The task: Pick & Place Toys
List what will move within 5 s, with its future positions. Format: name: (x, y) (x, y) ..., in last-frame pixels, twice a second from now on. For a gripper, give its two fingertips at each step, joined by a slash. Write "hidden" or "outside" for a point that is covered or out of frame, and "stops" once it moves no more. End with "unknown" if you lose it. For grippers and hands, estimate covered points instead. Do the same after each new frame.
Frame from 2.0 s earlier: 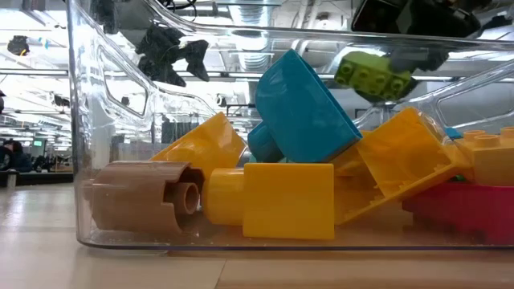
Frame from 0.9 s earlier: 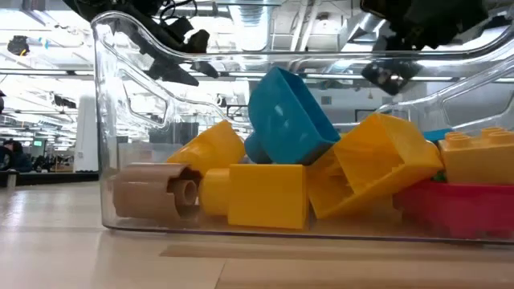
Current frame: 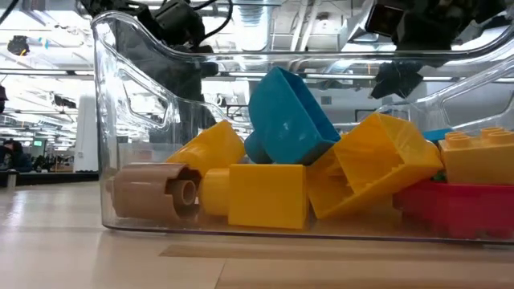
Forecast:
clear plastic bin: (323, 140) (323, 140) (323, 139) (323, 138) (318, 137) (305, 135) (300, 134) stops
teal curved block: (288, 121) (288, 121) (294, 120) (299, 119) (298, 117) (291, 113) stops
robot's left gripper: (216, 131)/(216, 127) (216, 150)/(216, 150) (216, 132)/(215, 132) (219, 123)/(219, 123) (221, 125)/(221, 125) (215, 127)/(215, 127) (235, 136)/(230, 134) (244, 172)/(216, 170) (254, 172)/(228, 174) (262, 186)/(234, 190) (259, 191)/(236, 192)
robot's right gripper: (381, 80)/(373, 95) (387, 84)/(380, 95) (393, 82)/(385, 94) (391, 82)/(384, 93) (403, 131)/(394, 139) (411, 104)/(401, 115) (386, 91)/(381, 101) (387, 88)/(379, 108) (387, 89)/(379, 109) (388, 90)/(381, 110) (394, 92)/(386, 112)

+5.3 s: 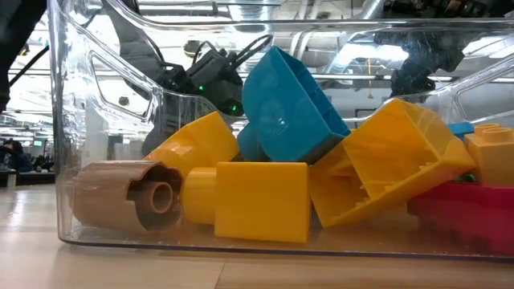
dark green brick: hidden hidden (238, 87) (221, 70) hidden hidden hidden hidden hidden hidden hidden
robot's left gripper: (256, 191)/(243, 191) (250, 164)/(242, 165) (244, 93)/(230, 91) (227, 83)/(205, 78) (228, 90)/(196, 79) (230, 89)/(212, 88) (205, 92)/(193, 93) (192, 104)/(180, 107) (195, 100)/(183, 101) (196, 97)/(186, 98) (198, 94)/(188, 94)
robot's right gripper: (394, 92)/(385, 112) (394, 93)/(385, 112) (390, 95)/(381, 111) (375, 99)/(369, 112) (378, 98)/(371, 112) (368, 99)/(365, 112) (349, 131)/(348, 144) (336, 168)/(330, 178) (330, 174)/(321, 181) (330, 177)/(317, 178) (331, 177)/(314, 177)

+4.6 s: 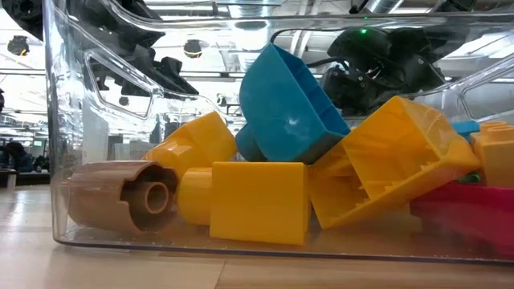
robot's left gripper: (197, 95)/(187, 96) (198, 93)/(188, 93) (199, 93)/(189, 93) (197, 96)/(187, 96) (197, 96)/(187, 96) (196, 97)/(185, 96) (194, 92)/(182, 90) (194, 90)/(182, 89) (194, 91)/(182, 89) (194, 91)/(182, 88) (215, 51)/(211, 49)
robot's right gripper: (332, 178)/(317, 178) (330, 175)/(313, 176) (320, 167)/(302, 167) (314, 183)/(296, 184) (308, 176)/(297, 180) (309, 154)/(294, 159) (312, 167)/(295, 168) (310, 192)/(294, 189) (305, 192)/(294, 189) (307, 184)/(300, 184) (323, 126)/(312, 132)

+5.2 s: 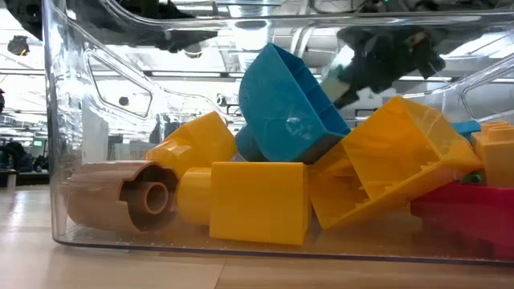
pale blue block: (332, 87) (344, 50) (336, 24) (330, 7) (328, 26) (330, 109) stops
robot's left gripper: (217, 32)/(217, 28) (217, 20)/(219, 14) (220, 17)/(221, 9) outside outside outside outside (170, 43)/(170, 43) (159, 48)/(159, 48) (145, 56)/(145, 56) (141, 68)/(141, 68)
robot's right gripper: (336, 83)/(320, 95) (357, 38)/(332, 56) (356, 7)/(322, 35) outside/(315, 1) outside/(306, 11) outside/(297, 36) (329, 22)/(311, 47) (350, 22)/(343, 34) (351, 28)/(344, 40) (357, 37)/(350, 48) (356, 32)/(348, 44)

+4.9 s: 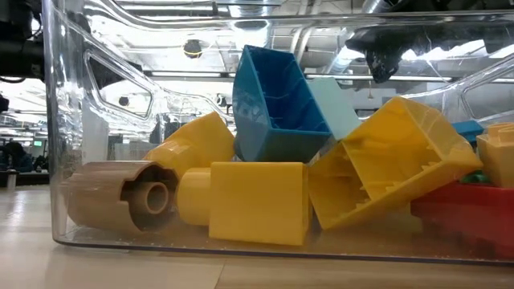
robot's left gripper: (142, 71)/(142, 71) (136, 66)/(136, 66) (138, 68)/(138, 68) (140, 76)/(140, 76) (143, 92)/(143, 92) (143, 105)/(143, 105) stops
robot's right gripper: (356, 32)/(349, 43) (358, 41)/(350, 51) (358, 38)/(350, 49) (336, 32)/(332, 42) (322, 67)/(322, 68) (389, 53)/(389, 53) (414, 61)/(414, 61) (416, 69)/(416, 69) stops

